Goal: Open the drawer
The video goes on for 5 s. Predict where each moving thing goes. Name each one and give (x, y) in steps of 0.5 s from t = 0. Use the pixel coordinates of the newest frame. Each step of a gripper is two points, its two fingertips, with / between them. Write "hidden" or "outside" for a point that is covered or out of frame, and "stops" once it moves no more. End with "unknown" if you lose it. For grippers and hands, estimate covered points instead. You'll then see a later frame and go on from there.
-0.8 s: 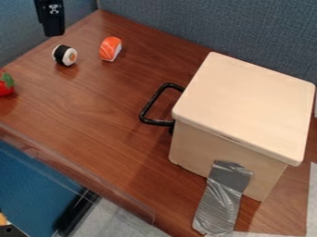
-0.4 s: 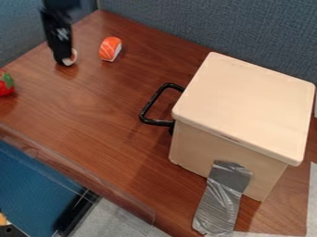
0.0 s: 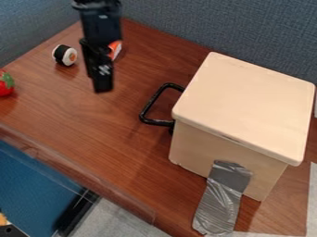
wooden drawer with red front: (229, 124) (229, 124) (229, 124) (229, 124) (229, 124) (227, 123) (219, 120) (211, 117) (200, 112) (187, 107) (175, 102)
black robot gripper: (96, 77)/(104, 91) (112, 87)/(129, 101) (128, 98)/(154, 110) (139, 101)/(167, 113) (138, 104)/(165, 115) (140, 113)/(159, 119) (135, 110)/(148, 114) (129, 107)/(137, 110) (120, 102)/(126, 104) (109, 96)/(115, 98) (98, 90)/(104, 93)

